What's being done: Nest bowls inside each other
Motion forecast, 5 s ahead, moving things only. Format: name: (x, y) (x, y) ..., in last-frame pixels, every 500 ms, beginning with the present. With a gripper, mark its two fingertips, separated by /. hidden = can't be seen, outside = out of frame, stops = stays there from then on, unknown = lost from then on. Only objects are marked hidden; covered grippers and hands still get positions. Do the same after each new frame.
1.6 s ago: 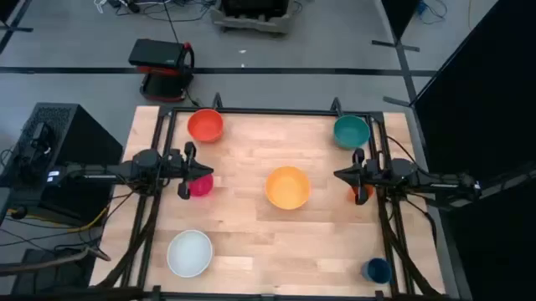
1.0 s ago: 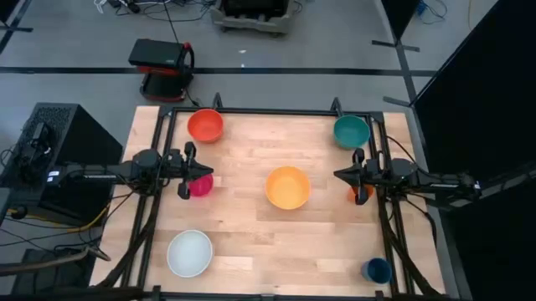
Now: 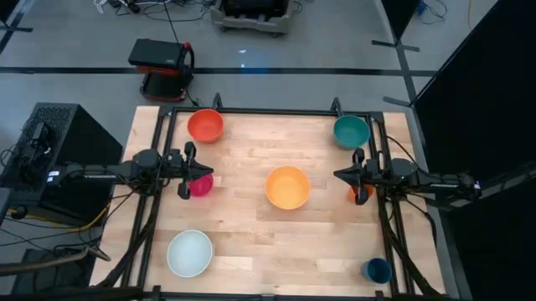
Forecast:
robot's left gripper: (214, 172)/(214, 172) (214, 172)/(214, 172) (214, 172)/(214, 172) (214, 171)/(214, 172) (213, 169)/(213, 169) (208, 159)/(208, 159) (200, 145)/(200, 145) (196, 133)/(196, 133) (202, 136)/(202, 136) (205, 143)/(205, 143) (205, 130)/(209, 137)
robot's right gripper: (334, 173)/(334, 173) (334, 173)/(334, 173) (334, 173)/(334, 173) (334, 173)/(334, 173) (334, 172)/(334, 172) (342, 163)/(342, 163) (367, 150)/(367, 150) (368, 137)/(368, 137) (336, 137)/(336, 137) (330, 128)/(330, 128) (330, 127)/(330, 127)

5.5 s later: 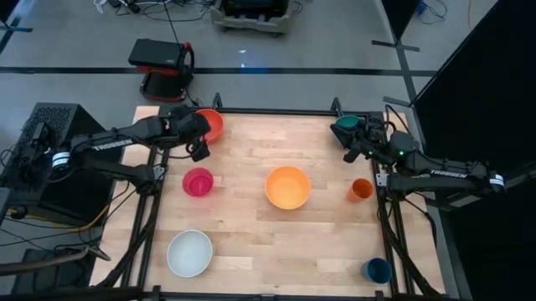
red bowl: (205, 125) (205, 125) (205, 125) (205, 125) (207, 123) (214, 119) (257, 133) (276, 161) (286, 174) (286, 181) (277, 180)
orange bowl: (287, 187) (287, 187) (287, 187) (287, 187) (287, 187) (287, 187) (287, 187) (287, 187) (287, 187) (286, 187) (277, 182)
robot's left gripper: (200, 122)/(207, 139) (205, 129)/(211, 145) (205, 135)/(211, 149) (207, 137)/(212, 149) (211, 144)/(211, 145) (230, 135)/(230, 135) (252, 151)/(252, 151) (265, 177)/(265, 177) (275, 188)/(275, 188) (274, 194)/(274, 194) (265, 195)/(265, 195)
robot's right gripper: (330, 125)/(330, 125) (328, 127)/(328, 127) (327, 127)/(327, 127) (327, 127)/(327, 127) (327, 127)/(327, 127) (327, 127)/(327, 127) (330, 121)/(330, 121) (337, 115)/(337, 115) (337, 116)/(337, 116) (334, 120)/(334, 120) (333, 121)/(333, 121)

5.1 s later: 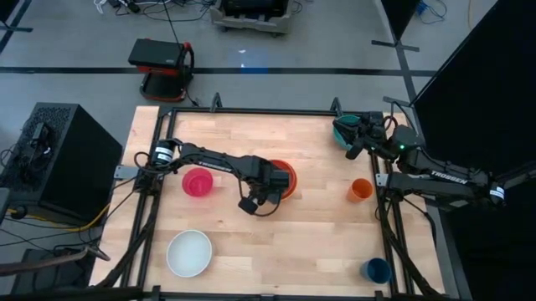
robot's left gripper: (264, 195)/(264, 195) (261, 195)/(261, 195) (267, 191)/(265, 195) (282, 169)/(280, 177) (288, 155)/(288, 164) (281, 135)/(282, 146) (270, 115)/(275, 130) (272, 111)/(277, 124) (285, 124)/(291, 136) (253, 124)/(260, 133) (246, 125)/(253, 133)
robot's right gripper: (333, 121)/(333, 121) (333, 122)/(333, 122) (333, 123)/(333, 123) (330, 127)/(330, 127) (339, 123)/(340, 123) (343, 128)/(345, 126) (339, 140)/(348, 134) (336, 145)/(344, 140) (335, 145)/(343, 139) (334, 146)/(342, 141) (335, 151)/(343, 145)

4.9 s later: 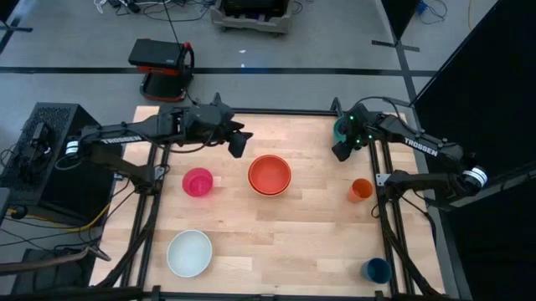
teal bowl: (351, 132) (351, 132) (349, 130) (330, 132) (311, 134) (292, 136) (286, 146) (280, 156) (275, 164) (274, 166) (273, 172)
robot's left gripper: (245, 126)/(253, 133) (246, 126)/(254, 134) (247, 126)/(254, 134) (247, 126)/(254, 134) (247, 126)/(254, 134) (241, 121)/(248, 129) (226, 118)/(232, 125) stops
robot's right gripper: (335, 151)/(343, 145) (335, 149)/(343, 143) (335, 153)/(342, 147) (334, 146)/(336, 145) (312, 128)/(312, 128) (289, 154)/(289, 154) (270, 178)/(270, 178) (274, 180)/(274, 180) (275, 182)/(275, 182) (272, 185)/(272, 185) (272, 191)/(272, 191)

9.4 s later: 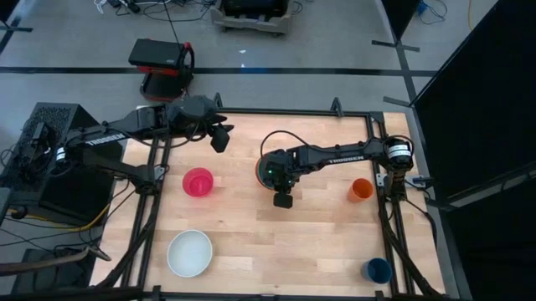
robot's left gripper: (227, 119)/(233, 126) (228, 118)/(234, 125) (228, 118)/(234, 125) (228, 118)/(234, 126) (228, 119)/(233, 126) (222, 126)/(226, 134) (204, 154)/(206, 162) (182, 191)/(181, 200) (182, 213)/(179, 224) (187, 227)/(182, 240) (188, 231)/(186, 241)
robot's right gripper: (276, 190)/(276, 190) (277, 191)/(277, 191) (275, 188)/(275, 188) (274, 187)/(274, 186) (274, 182)/(275, 176) (274, 158)/(276, 152) (279, 138)/(281, 134) (283, 127)/(286, 123) stops

